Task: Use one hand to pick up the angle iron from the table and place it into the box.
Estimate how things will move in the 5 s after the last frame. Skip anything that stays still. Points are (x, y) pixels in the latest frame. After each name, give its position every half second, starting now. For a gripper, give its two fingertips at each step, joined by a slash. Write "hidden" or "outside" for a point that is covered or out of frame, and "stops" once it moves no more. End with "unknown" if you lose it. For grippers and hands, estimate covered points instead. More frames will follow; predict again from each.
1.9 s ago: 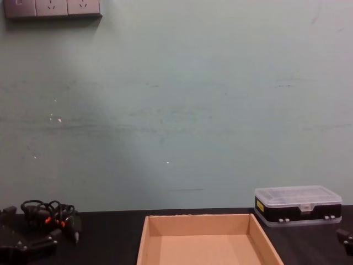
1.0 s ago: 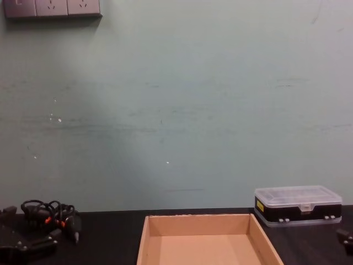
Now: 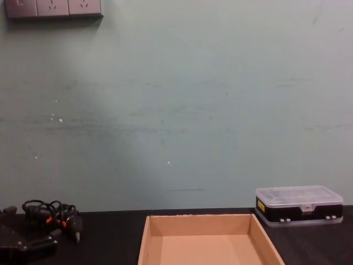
silver metal angle bracket: hidden hidden hidden hidden hidden hidden hidden hidden hidden (320, 237) (276, 231)
right black gripper: outside outside outside outside outside outside outside outside outside (307, 235)/(313, 215) (262, 228)/(270, 211)

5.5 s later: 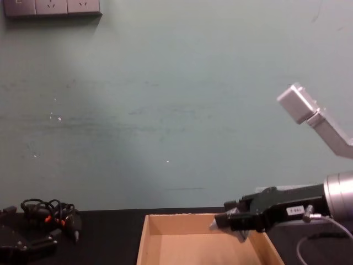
silver metal angle bracket: (232, 225) (232, 240) (233, 255) (233, 263) stops
right black gripper: (218, 221)/(227, 207) (229, 222)/(244, 204) (241, 223)/(262, 201) (258, 226)/(287, 204) (265, 257)/(293, 252) outside outside outside outside outside outside

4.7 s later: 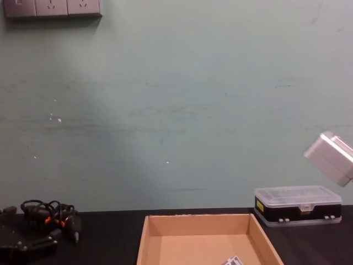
silver metal angle bracket: hidden hidden hidden hidden (232, 225) (230, 235) (220, 244) stops
right black gripper: outside (264, 257)/(270, 252) (254, 248)/(260, 243) (239, 231)/(244, 227) (223, 215)/(228, 211) (218, 217)/(223, 210) (216, 217)/(229, 204) (229, 223)/(250, 201) (240, 246)/(263, 231) (250, 264)/(272, 255) outside

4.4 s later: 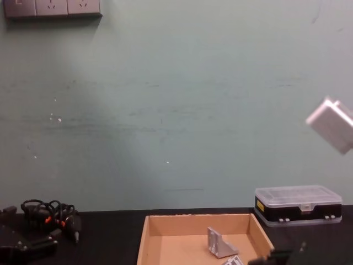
silver metal angle bracket: hidden hidden hidden hidden hidden hidden hidden hidden (193, 215) (187, 232) (188, 257)
right black gripper: (250, 264)/(272, 255) outside outside outside outside outside outside outside (179, 217)/(194, 204) (172, 233)/(188, 219) (170, 244)/(189, 227)

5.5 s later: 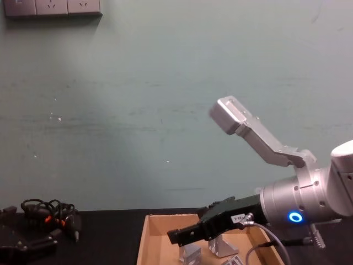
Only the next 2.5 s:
right black gripper: (170, 236)/(199, 213) (212, 202)/(244, 174) (240, 204)/(275, 175) (269, 207)/(305, 175) (273, 207)/(311, 175) (272, 206)/(310, 174)

